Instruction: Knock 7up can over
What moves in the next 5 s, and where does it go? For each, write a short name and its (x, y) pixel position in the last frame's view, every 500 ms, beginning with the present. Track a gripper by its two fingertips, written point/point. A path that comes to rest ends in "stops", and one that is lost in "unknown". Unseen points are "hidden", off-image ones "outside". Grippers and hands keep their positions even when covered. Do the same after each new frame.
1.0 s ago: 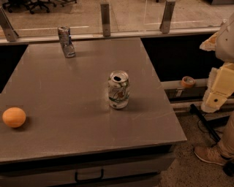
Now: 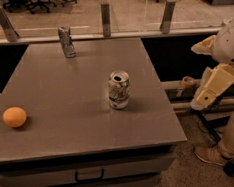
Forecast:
white robot gripper with yellow fingers: (192, 49)/(194, 107) (175, 53)/(175, 104) (161, 57)/(159, 103) (156, 55)/(153, 104) (151, 53)/(148, 106) (146, 57)/(144, 109) (143, 61)/(141, 112) (139, 64)/(138, 114) (134, 66)/(133, 116) (126, 71)/(123, 110) (117, 75)/(113, 103)

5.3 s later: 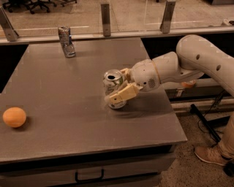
white and green 7up can: (115, 89) (107, 84) (106, 81) (110, 81) (113, 80) (113, 83) (113, 86) (110, 86) (109, 84) (110, 89) (109, 87)
white robot gripper with yellow fingers: (112, 79)/(106, 99) (103, 75)/(101, 95) (100, 75)/(103, 99) (103, 75)/(108, 97) (106, 75)/(112, 95) (107, 77)/(112, 98) (107, 80)/(113, 101) (102, 77)/(117, 105) (103, 68)/(124, 109) (106, 65)/(125, 107) (110, 65)/(126, 106)

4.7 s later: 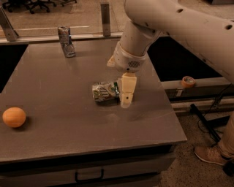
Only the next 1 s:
white robot gripper with yellow fingers: (107, 65)/(125, 106) (113, 61)/(128, 103) (124, 52)/(135, 96)

